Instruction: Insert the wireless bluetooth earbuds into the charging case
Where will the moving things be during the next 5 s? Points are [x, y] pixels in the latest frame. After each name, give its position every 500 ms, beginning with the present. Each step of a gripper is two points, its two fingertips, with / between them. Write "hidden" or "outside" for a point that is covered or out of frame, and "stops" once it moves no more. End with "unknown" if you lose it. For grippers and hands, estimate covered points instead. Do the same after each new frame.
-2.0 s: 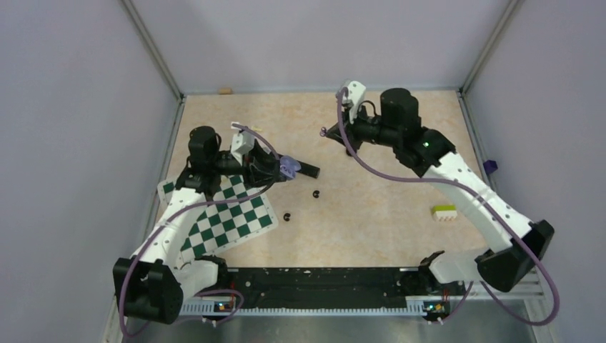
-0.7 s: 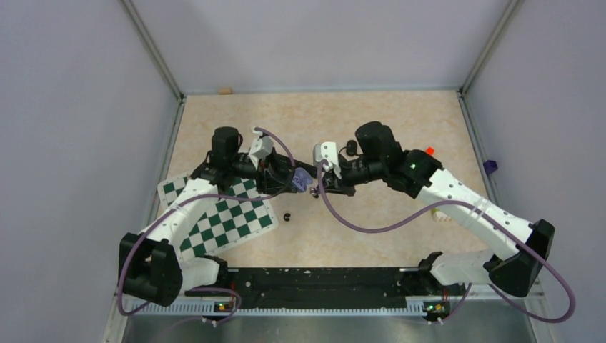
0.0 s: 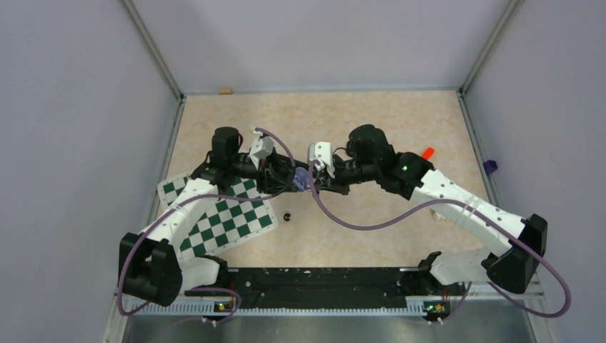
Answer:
robot's right gripper: [313, 187]/[313, 187] [311, 187]/[311, 186] [311, 187]/[311, 186] [310, 188]/[310, 187] [310, 188]/[310, 187] [308, 188]/[308, 187] [306, 188]/[306, 188] [306, 187]/[306, 187] [306, 188]/[306, 186] [308, 188]/[308, 184] [306, 195]/[310, 171]

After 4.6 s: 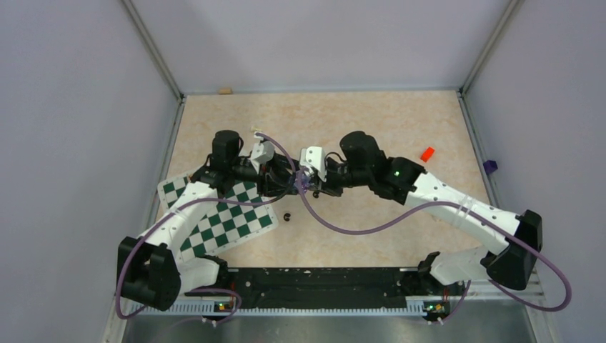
purple charging case: [301, 180] [300, 182] [299, 183] [290, 174] [256, 159] [243, 161] [245, 166] [247, 167] [249, 168] stops
purple earbud: [305, 181] [304, 185] [312, 216] [311, 252] [308, 259] hidden hidden hidden [310, 257] hidden hidden
robot's left gripper: [299, 183]/[298, 191] [299, 184]/[298, 191] [299, 184]/[298, 192] [294, 180]/[293, 188] [254, 157]/[256, 165] [241, 164]/[243, 171] [243, 169]/[245, 176] [245, 170]/[247, 177] stops
robot's right gripper: [308, 188]/[309, 183] [305, 192]/[310, 169] [302, 182]/[310, 158] [321, 175]/[327, 156] [309, 233]/[306, 221] [303, 258]/[300, 253] [302, 261]/[299, 256] [306, 241]/[304, 237] [302, 245]/[299, 240] [308, 253]/[306, 250] [316, 227]/[316, 226]

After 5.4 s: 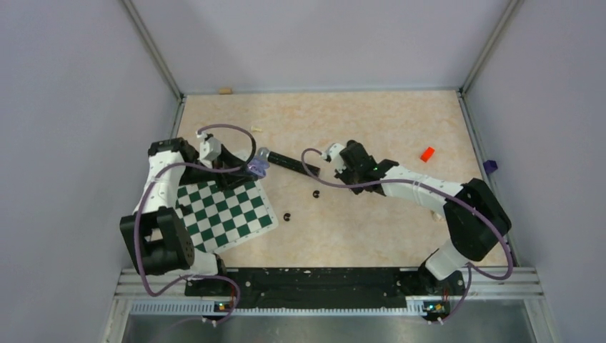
purple charging case: [258, 167] [281, 152] [304, 140] [303, 141] [300, 139] [300, 140] [299, 140] [299, 139] [298, 138] stops
purple earbud: [337, 176] [342, 145] [343, 115] [326, 123] [312, 137] [310, 138] [309, 138] [307, 138] stops
robot's left gripper: [257, 169]/[257, 177] [291, 179]/[292, 186] [304, 144]/[308, 149] [303, 143]/[307, 149] [301, 141]/[305, 147] [301, 142]/[305, 147] [300, 142]/[305, 147] [300, 142]/[305, 147] [298, 140]/[303, 145] stops
robot's right gripper: [352, 184]/[353, 183] [361, 159]/[362, 158] [347, 110]/[348, 109] [325, 125]/[326, 125] [313, 135]/[314, 134] [312, 135]/[313, 135] [310, 136]/[311, 136] [307, 135]/[308, 135] [306, 134]/[307, 134] stops

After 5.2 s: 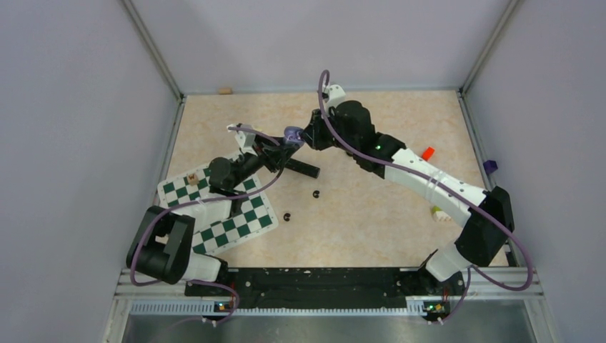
purple charging case: [294, 136] [288, 133] [282, 129] [280, 128] stops
purple earbud: [302, 135] [322, 138] [343, 141] [353, 160] [360, 178] [362, 183] [363, 184] [363, 184] [363, 185] [363, 188] [363, 192]
robot's left gripper: [294, 139]/[298, 144] [292, 137]/[296, 142] [282, 131]/[287, 136] [279, 131]/[284, 135] stops
robot's right gripper: [300, 135]/[302, 134] [300, 134]/[301, 133] [339, 133]/[340, 132] [364, 176]/[366, 176] [363, 180]/[367, 179] [361, 169]/[367, 167] [357, 170]/[360, 168] [361, 180]/[363, 178] [361, 181]/[363, 179] [362, 185]/[364, 183] [362, 190]/[364, 187]

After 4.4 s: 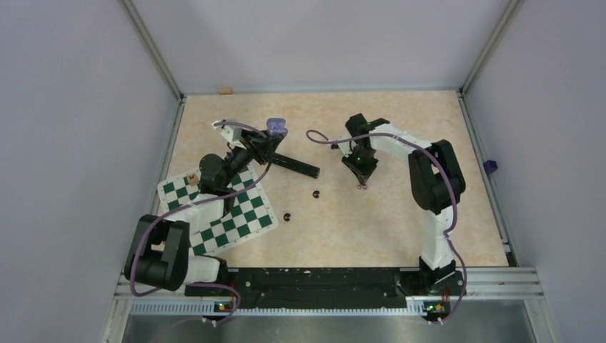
purple charging case: [276, 127] [276, 127] [276, 127] [276, 127] [281, 128] [294, 134] [299, 142] [299, 145] stops
purple earbud: [363, 187] [363, 191] [362, 195] [359, 175] [342, 145] hidden hidden hidden hidden hidden hidden
robot's left gripper: [276, 130]/[282, 134] [276, 130]/[282, 134] [276, 130]/[281, 134] [276, 130]/[281, 134] [279, 130]/[284, 134] [295, 137]/[299, 141] [303, 145]/[306, 150] stops
robot's right gripper: [362, 184]/[364, 181] [361, 189]/[363, 186] [361, 192]/[363, 190] [361, 188]/[362, 187] [351, 126]/[352, 125] [319, 129]/[320, 128] [313, 137]/[313, 136] [313, 138]/[314, 137] [313, 138]/[314, 138] [313, 140]/[314, 139] [311, 144]/[312, 142]

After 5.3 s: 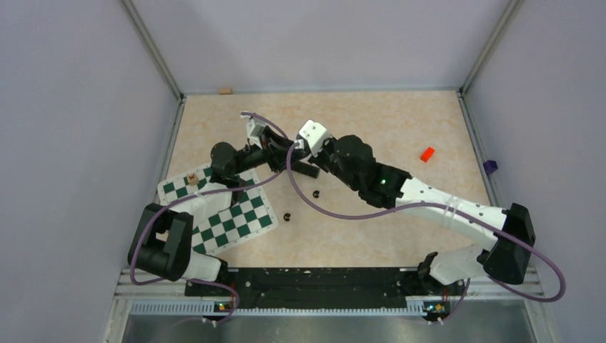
purple charging case: [298, 148] [307, 158] [316, 169] [317, 172] stops
robot's left gripper: [305, 146]/[307, 152] [306, 148]/[308, 155] [315, 170]/[314, 178] [316, 174]/[315, 182] stops
robot's right gripper: [311, 145]/[315, 141] [311, 141]/[321, 128] [326, 146]/[337, 132] [325, 163]/[334, 145] [320, 179]/[326, 158] [319, 175]/[330, 146] [324, 202]/[321, 171] [319, 177]/[327, 149] [320, 181]/[326, 158] [319, 179]/[321, 170] [319, 179]/[320, 172]

